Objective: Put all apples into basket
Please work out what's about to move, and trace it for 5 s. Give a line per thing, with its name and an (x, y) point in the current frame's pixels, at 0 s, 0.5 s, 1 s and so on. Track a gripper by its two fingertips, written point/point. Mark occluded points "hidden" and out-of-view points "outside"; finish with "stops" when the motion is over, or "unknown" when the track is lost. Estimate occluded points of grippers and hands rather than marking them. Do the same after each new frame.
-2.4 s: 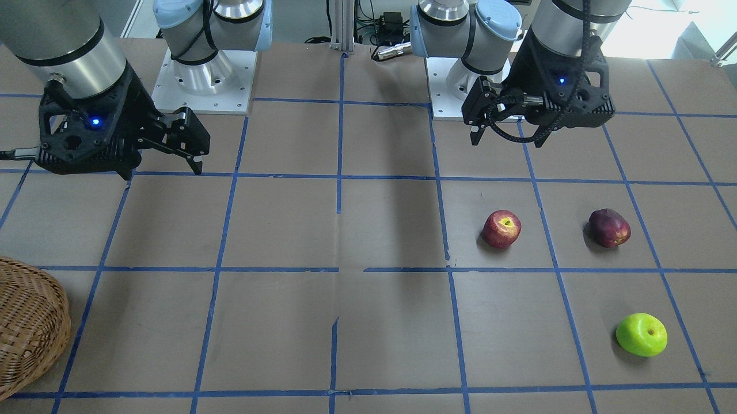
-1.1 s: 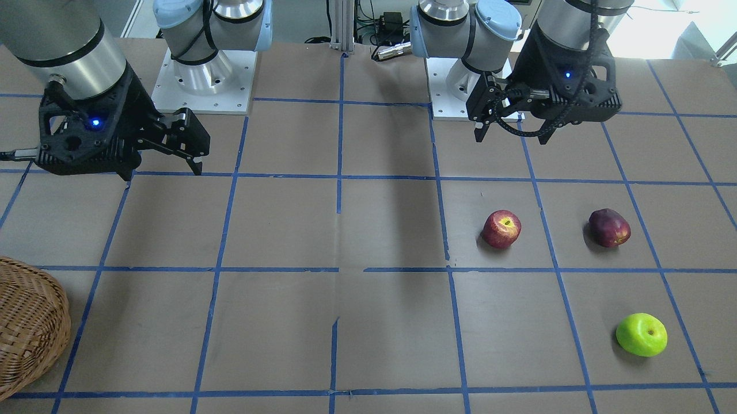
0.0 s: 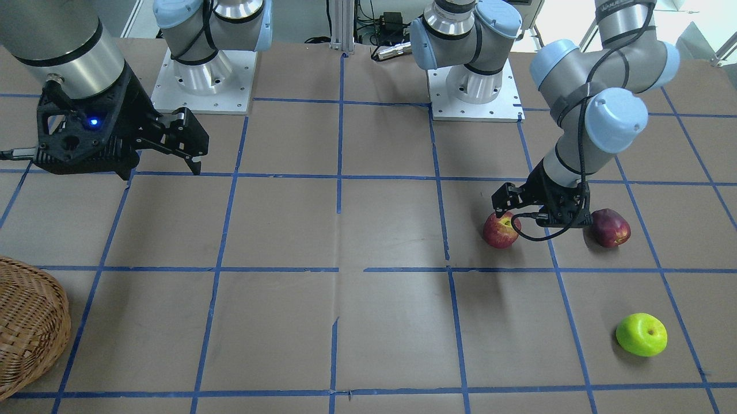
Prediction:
red apple: (501, 229) (501, 229) (456, 240) (406, 252) (363, 262) (340, 261) (325, 261) (325, 261) (325, 261) (322, 261) (275, 263)
robot's left gripper: (538, 215)/(498, 214) (515, 229)/(479, 227) (510, 236)/(480, 235) (468, 256)/(436, 261) (372, 256)/(339, 264) (344, 254)/(307, 261) (406, 260)/(365, 266) (526, 250)/(484, 249) (623, 234)/(580, 230) (655, 221)/(616, 216) (626, 227)/(590, 222)
robot's right gripper: (195, 172)/(131, 177) (195, 173)/(131, 177) (192, 172)/(127, 177) (191, 172)/(126, 177) (191, 172)/(126, 177) (186, 177)/(121, 182) (202, 198)/(141, 203) (308, 245)/(256, 249) (346, 277)/(301, 280) (346, 272)/(304, 274) (343, 264)/(306, 266)

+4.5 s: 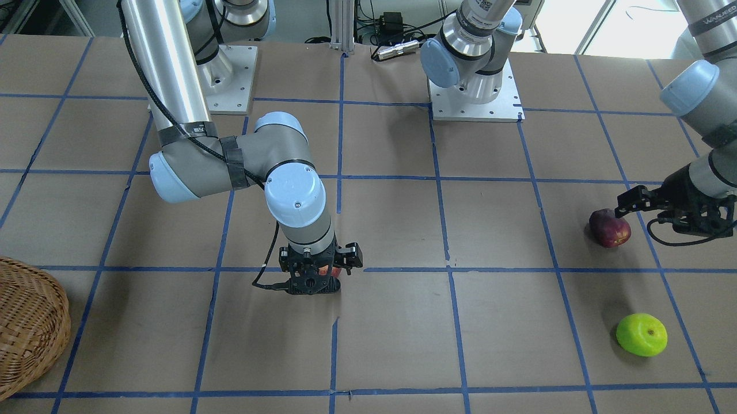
red apple: (325, 261) (278, 263) (231, 265) (198, 267) hidden hidden hidden hidden hidden hidden hidden
dark purple-red apple: (609, 228) (610, 229) (612, 230) (595, 235) (532, 248) (465, 253) (395, 254) (336, 259) stops
robot's left gripper: (656, 221)/(616, 216) (627, 227)/(591, 221) (619, 235)/(586, 230) (618, 236)/(588, 231) (566, 250)/(533, 249) (446, 262)/(415, 273) (358, 254)/(326, 264) (352, 251)/(314, 261) (368, 259)/(329, 269) (480, 276)/(442, 284) (615, 295)/(571, 294)
robot's right gripper: (347, 273)/(304, 275) (343, 264)/(306, 266) (317, 252)/(280, 257) (104, 283)/(56, 291) outside outside outside (33, 305)/outside (168, 302)/(113, 317) (284, 293)/(237, 314) (346, 267)/(307, 293)

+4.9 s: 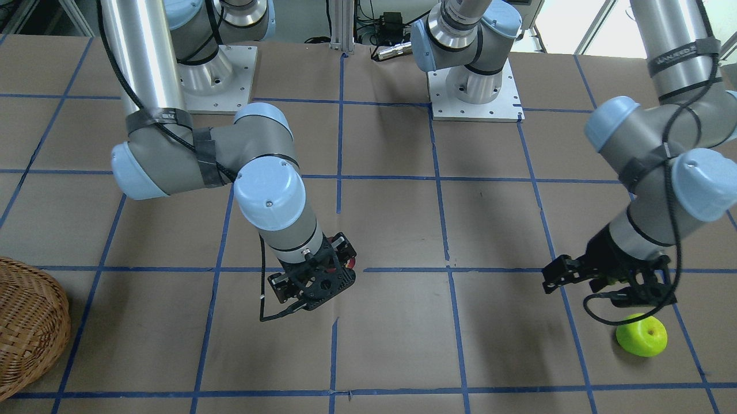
dark purple-red apple: (337, 260) (337, 260) (327, 262) (229, 284) (132, 305) (73, 319) hidden hidden hidden hidden hidden
green apple: (641, 335) (641, 335) (640, 333) (632, 321) (623, 308) (564, 292) (428, 271) (355, 259) (347, 256) (339, 254) (337, 253)
robot's left gripper: (586, 289)/(543, 290) (679, 331)/(628, 323) (673, 340)/(628, 332) (658, 340)/(617, 332) (649, 319)/(613, 314) (568, 286)/(529, 287) (428, 261)/(390, 268) (362, 255)/(329, 262) (360, 248)/(321, 257) (414, 212)/(372, 220) (474, 156)/(426, 161)
robot's right gripper: (341, 271)/(301, 297) (353, 252)/(318, 277) (351, 246)/(318, 270) (334, 255)/(303, 271) (185, 295)/(140, 302) (28, 323)/outside outside outside (24, 316)/outside (151, 277)/(98, 287) (296, 247)/(249, 251)

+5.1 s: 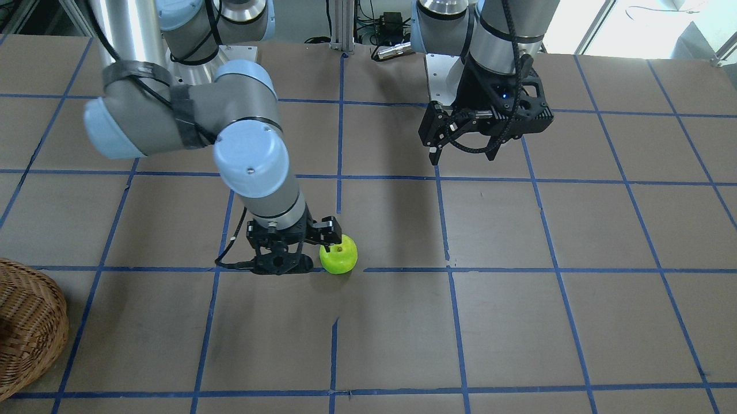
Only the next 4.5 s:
green apple: (337, 253) hidden hidden hidden hidden (5, 342) (3, 351) (0, 362) stops
robot's left gripper: (483, 157)/(432, 162) (497, 154)/(443, 159) (502, 161)/(445, 162) stops
robot's right gripper: (323, 248)/(277, 250) (357, 255)/(314, 253) (349, 261)/(309, 260) (322, 263)/(285, 265) (147, 299)/(97, 310) (30, 335)/outside (18, 330)/outside (75, 292)/(10, 309) (225, 180)/(164, 187) (228, 182)/(165, 186)

